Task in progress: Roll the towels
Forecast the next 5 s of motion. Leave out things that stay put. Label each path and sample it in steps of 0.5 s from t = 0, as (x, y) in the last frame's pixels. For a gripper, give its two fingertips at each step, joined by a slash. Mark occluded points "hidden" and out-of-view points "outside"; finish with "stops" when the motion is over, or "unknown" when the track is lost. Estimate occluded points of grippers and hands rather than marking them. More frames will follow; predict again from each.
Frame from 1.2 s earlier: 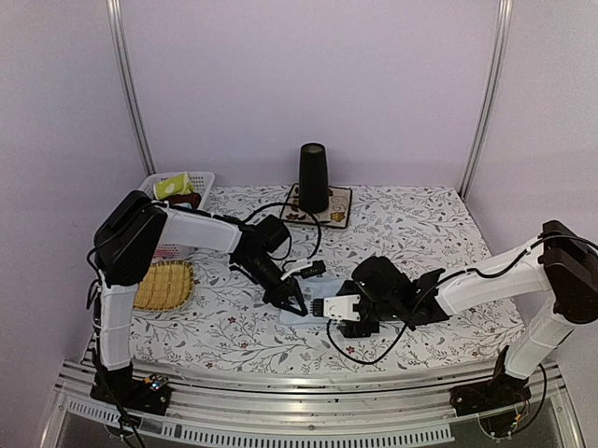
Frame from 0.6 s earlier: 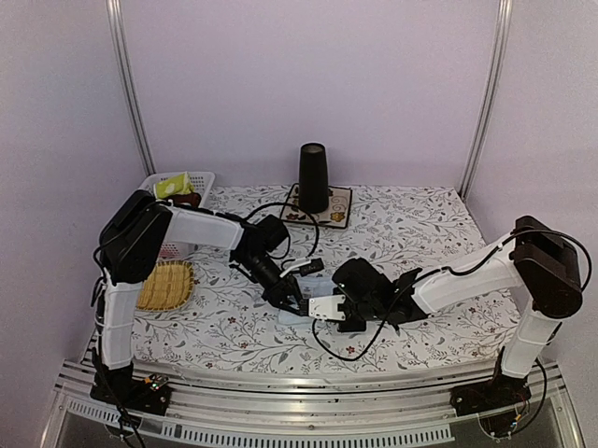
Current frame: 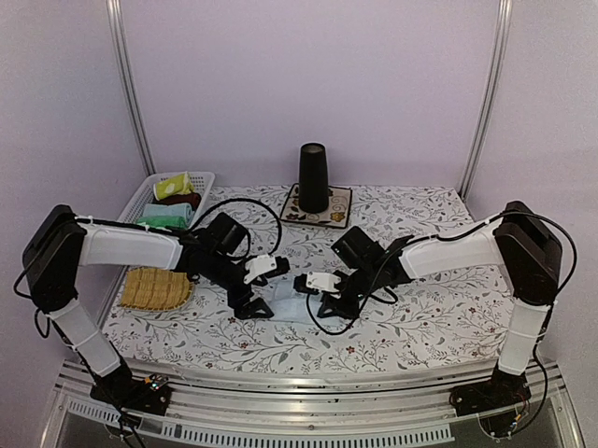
light blue towel: (298, 301) (303, 304) (304, 308) (306, 309) (302, 307) (280, 284) (232, 222) (195, 175) (186, 178) (179, 184) (172, 181)
robot's left gripper: (266, 286)/(272, 316) (273, 296)/(272, 335) (291, 298)/(288, 331) (306, 299)/(303, 324) (311, 307)/(309, 319) (286, 283)/(285, 293) (236, 204)/(238, 214) (192, 146)/(193, 154) (190, 182)/(190, 190) (174, 179)/(174, 187) (169, 161)/(169, 169)
robot's right gripper: (319, 315)/(319, 312) (307, 313)/(307, 311) (306, 317)/(306, 316) (307, 316)/(307, 316) (314, 312)/(318, 310) (358, 245)/(371, 236) (377, 268)/(394, 255) (381, 282)/(400, 269) (376, 281)/(395, 269) stops

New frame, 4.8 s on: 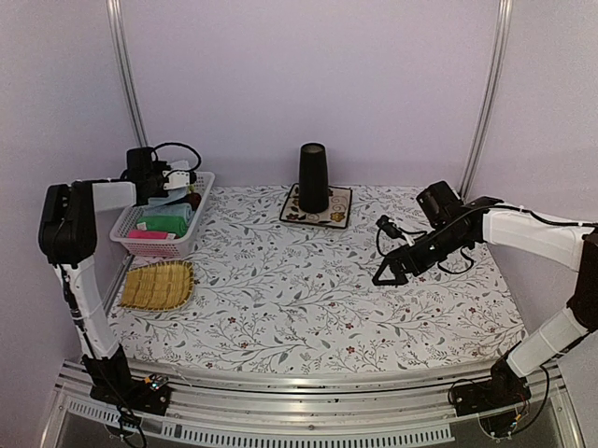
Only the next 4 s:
light blue towel: (171, 184) (172, 188) (170, 205) stops
robot's left gripper: (168, 169)/(168, 177) (175, 187)/(175, 195) (174, 190)/(174, 197) (178, 207)/(179, 215) (173, 201)/(179, 224) (162, 192)/(169, 218) (154, 193)/(163, 219) (150, 177)/(163, 203) (165, 178)/(195, 195)
robot's right gripper: (374, 282)/(393, 272) (372, 284)/(392, 275) (372, 282)/(391, 273) (369, 275)/(388, 267) (358, 281)/(378, 273) (351, 277)/(370, 269) (347, 275)/(366, 267) (348, 273)/(368, 264) (402, 219)/(434, 212)

